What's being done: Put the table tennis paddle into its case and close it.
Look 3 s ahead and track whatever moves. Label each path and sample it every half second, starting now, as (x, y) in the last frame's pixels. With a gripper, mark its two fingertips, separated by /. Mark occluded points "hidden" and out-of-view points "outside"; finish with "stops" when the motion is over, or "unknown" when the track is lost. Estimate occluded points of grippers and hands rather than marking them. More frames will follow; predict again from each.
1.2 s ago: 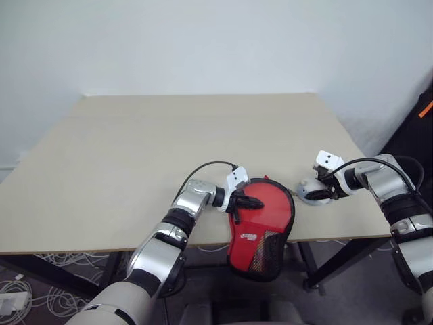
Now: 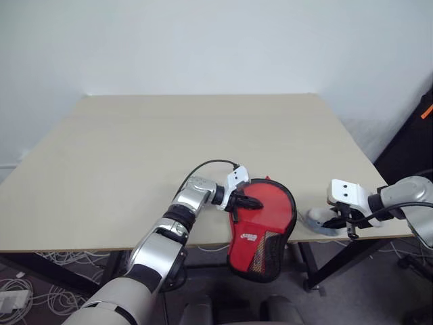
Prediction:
blue-grey plush zipper charm: (325, 221) (325, 239) (323, 256) (321, 256) (313, 267) (302, 290) (291, 304)
left gripper: (262, 207)/(262, 204) (266, 208)/(265, 205) (268, 210)/(268, 207) (271, 213)/(270, 210) stops
right gripper: (322, 225)/(323, 216) (324, 244)/(324, 235) (323, 261)/(323, 251) (319, 262)/(320, 253) (313, 274)/(314, 264) (303, 300)/(305, 289) (293, 320)/(295, 307)

